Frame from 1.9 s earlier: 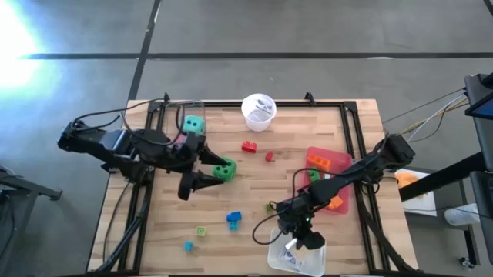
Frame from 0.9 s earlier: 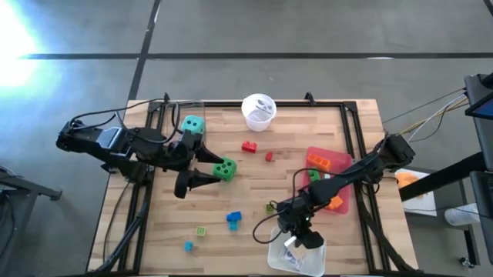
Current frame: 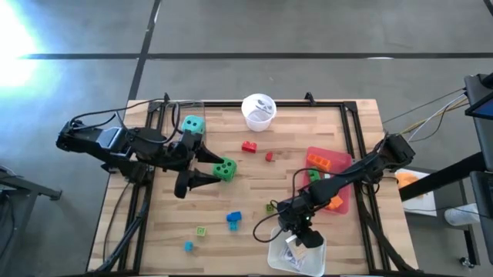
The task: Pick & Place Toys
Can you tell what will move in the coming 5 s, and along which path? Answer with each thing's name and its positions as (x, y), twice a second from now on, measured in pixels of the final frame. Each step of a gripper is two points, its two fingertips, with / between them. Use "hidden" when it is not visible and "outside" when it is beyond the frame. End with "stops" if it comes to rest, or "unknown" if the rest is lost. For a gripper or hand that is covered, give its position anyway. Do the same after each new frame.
robot's left gripper: (224, 162)/(221, 180) (224, 162)/(221, 180) (224, 163)/(221, 180) (224, 163)/(221, 180) (224, 163)/(221, 180) (223, 163)/(221, 180) (215, 158)/(220, 170) (211, 160)/(224, 168) (213, 156)/(227, 162) (214, 157)/(228, 164) (212, 159)/(228, 166)
robot's right gripper: (298, 246)/(295, 242) (299, 247)/(296, 242) (301, 252)/(293, 241) (297, 257)/(288, 247) (295, 257)/(287, 247) (297, 256)/(289, 246) (298, 243)/(291, 230) (293, 227)/(289, 214) (291, 205)/(290, 191) stops

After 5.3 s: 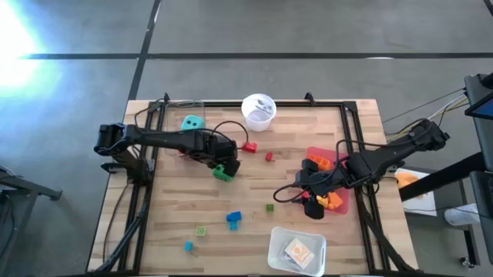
large green die: (224, 169) (224, 169) (225, 169) (225, 169) (225, 170) (227, 171) (231, 172) (234, 172) (236, 173) (239, 173) (239, 166)
robot's left gripper: (214, 162)/(229, 169) (217, 163)/(232, 171) (217, 163)/(231, 172) (216, 164)/(230, 174) (217, 165)/(231, 175) (219, 163)/(233, 172) (218, 171)/(232, 177) (224, 173)/(236, 178) (228, 174)/(234, 176) (231, 175)/(237, 177) (233, 165)/(238, 166)

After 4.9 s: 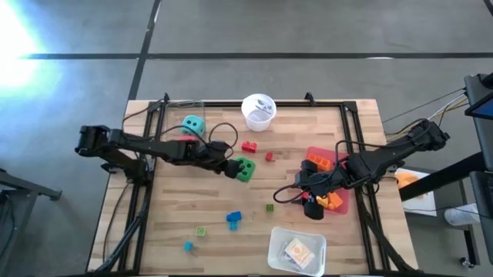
large green die: (243, 169) (223, 152) (207, 137) (192, 125) (187, 121) (190, 126) stops
robot's left gripper: (235, 169)/(240, 171) (215, 152)/(219, 153) (194, 137)/(199, 137) (185, 127)/(190, 126) (180, 122)/(186, 121) (184, 130)/(189, 129) (184, 129)/(189, 128) (183, 131)/(187, 129) (180, 132)/(190, 128) (177, 132)/(191, 126) (176, 131)/(190, 125)
robot's right gripper: (292, 203)/(292, 189) (285, 190)/(287, 177) (276, 177)/(280, 165) (276, 180)/(280, 168) stops

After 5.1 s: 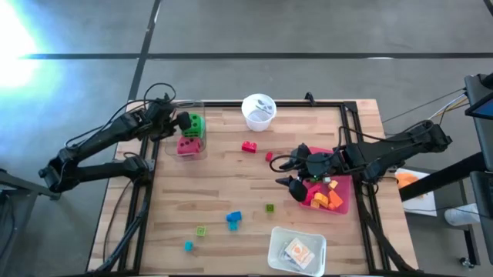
robot's left gripper: (176, 130)/(190, 125) (174, 129)/(187, 123) (175, 118)/(186, 115) (187, 128)/(192, 131) (195, 168)/(196, 171) (208, 201)/(209, 205) (197, 216)/(199, 219) (193, 223)/(197, 225) (193, 226)/(201, 230) (195, 227)/(208, 232) (195, 226)/(207, 232)
robot's right gripper: (276, 181)/(279, 169) (276, 181)/(279, 169) (276, 181)/(279, 169) (275, 173)/(280, 162) (274, 162)/(280, 152) (274, 162)/(280, 152) (275, 164)/(280, 153) stops

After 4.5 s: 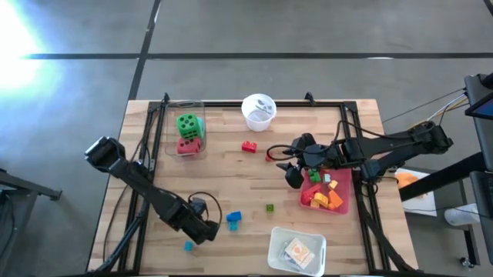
light green toy brick: hidden hidden hidden hidden hidden (237, 172) (241, 170) (246, 166) (250, 164) (250, 162) (253, 158)
robot's left gripper: (195, 227)/(208, 232) (195, 226)/(207, 232) (194, 228)/(206, 234) (198, 230)/(203, 233) (208, 217)/(213, 219) (233, 177)/(235, 178) (252, 164)/(252, 164) (253, 163)/(253, 163) (253, 164)/(253, 164) stops
robot's right gripper: (277, 165)/(283, 154) (277, 166)/(282, 155) (277, 166)/(282, 155) (277, 166)/(282, 155) (274, 174)/(277, 162) (268, 181)/(266, 165) (260, 176)/(260, 160) (244, 174)/(246, 157) (243, 169)/(245, 151) (244, 166)/(245, 158) (247, 163)/(249, 155)

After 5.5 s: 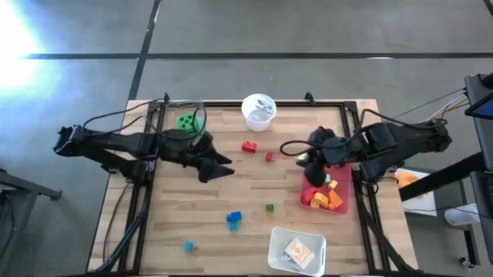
light green toy brick: (302, 157) hidden hidden hidden hidden hidden hidden (309, 179) (309, 179) hidden (309, 179)
robot's left gripper: (232, 162)/(235, 172) (225, 172)/(229, 183) (224, 173)/(228, 184) (224, 173)/(228, 184) (223, 175)/(227, 186) (223, 176)/(227, 187) (223, 176)/(227, 187) (223, 176)/(227, 187) (222, 175)/(226, 187) (220, 165)/(228, 176) (217, 162)/(222, 171)
robot's right gripper: (297, 163)/(300, 158) (315, 172)/(320, 169) (316, 180)/(321, 178) (313, 183)/(318, 181) (311, 182)/(315, 179) (311, 186)/(314, 181) (311, 186)/(314, 181) (308, 189)/(315, 178) (308, 189)/(317, 176) (300, 180)/(311, 169) (272, 167)/(282, 153)

